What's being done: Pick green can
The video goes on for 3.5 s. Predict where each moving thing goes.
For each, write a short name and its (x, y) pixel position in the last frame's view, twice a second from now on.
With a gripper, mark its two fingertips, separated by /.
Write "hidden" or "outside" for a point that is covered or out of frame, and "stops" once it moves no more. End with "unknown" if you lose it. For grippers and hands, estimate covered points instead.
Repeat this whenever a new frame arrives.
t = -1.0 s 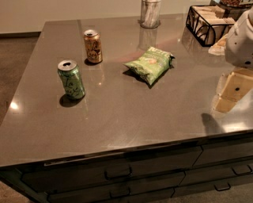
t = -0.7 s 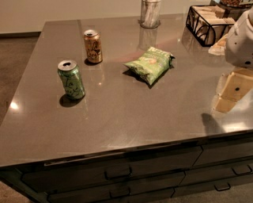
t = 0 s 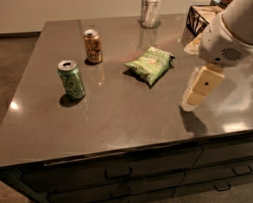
green soda can: (72, 80) (72, 80) (72, 80) (72, 80) (72, 80) (71, 80) (73, 75) (75, 70)
robot gripper: (187, 108)/(186, 50) (148, 100)/(156, 48) (113, 96)/(126, 49) (81, 95)/(97, 50) (60, 94)/(78, 52) (56, 87)/(72, 61) (60, 78)/(73, 63) (63, 73)/(75, 59)

